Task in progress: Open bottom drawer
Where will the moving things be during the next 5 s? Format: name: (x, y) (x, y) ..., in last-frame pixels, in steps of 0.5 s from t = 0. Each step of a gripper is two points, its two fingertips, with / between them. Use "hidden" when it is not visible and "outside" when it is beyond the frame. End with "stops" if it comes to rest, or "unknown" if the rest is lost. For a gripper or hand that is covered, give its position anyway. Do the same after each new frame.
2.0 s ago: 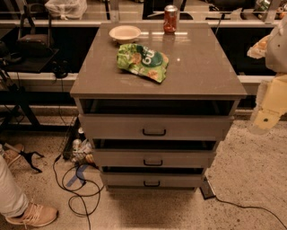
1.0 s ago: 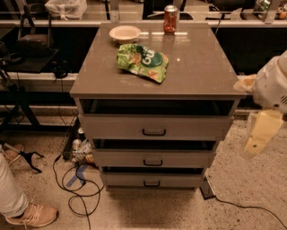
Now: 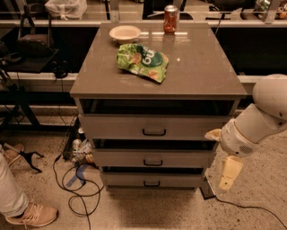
robot gripper with yellow fingers: (205, 136)/(222, 191) (197, 142)/(210, 194) (189, 148)/(198, 197) (180, 155)/(188, 200) (171, 161)/(178, 203) (175, 166)/(179, 207) (179, 172)/(182, 211) (177, 175)/(180, 212) (177, 174)/(179, 211) (178, 172)/(178, 209) (176, 171)/(177, 207)

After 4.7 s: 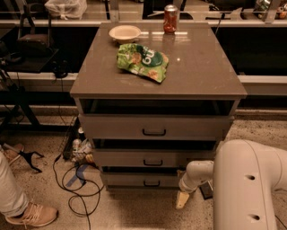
robot gripper with yellow fingers: (178, 172)/(178, 208) (176, 171)/(176, 207) (174, 171)/(174, 205) (174, 173)/(174, 199) (180, 187)/(179, 202) (184, 198)/(183, 206) (183, 196)/(182, 205) (182, 190)/(180, 205) (182, 178)/(179, 207) (180, 170)/(179, 208) (178, 170)/(176, 204)

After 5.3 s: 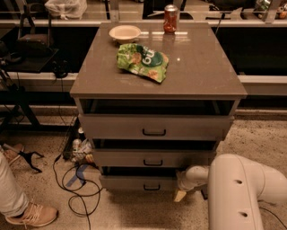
gray drawer with black handle: (152, 180) (152, 181) (152, 182) (152, 183) (152, 184) (152, 185) (152, 185) (152, 185) (152, 186) (152, 187) (152, 191)
robot gripper with yellow fingers: (176, 172)/(175, 201) (176, 174)/(175, 195) (176, 177)/(175, 190) (177, 180)/(176, 193) (178, 183)/(176, 196) (178, 185)/(177, 199) (178, 185)/(177, 199) (180, 183)/(178, 204) (180, 184)/(180, 211) (181, 187)/(181, 215) (182, 197)/(181, 213)

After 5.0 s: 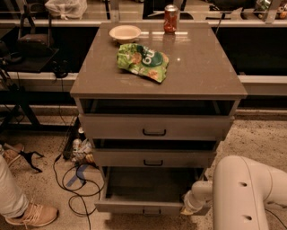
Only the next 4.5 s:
gray drawer with black handle: (152, 191) (152, 192) (152, 192) (152, 193) (152, 193) (152, 194) (151, 198) (150, 201) stops
robot gripper with yellow fingers: (182, 197)/(181, 213) (183, 198)/(182, 214) (184, 199)/(182, 215) (184, 201)/(183, 218) (184, 202)/(186, 225) (184, 205)/(187, 228) (184, 212)/(185, 228) (185, 219)/(187, 228) stops

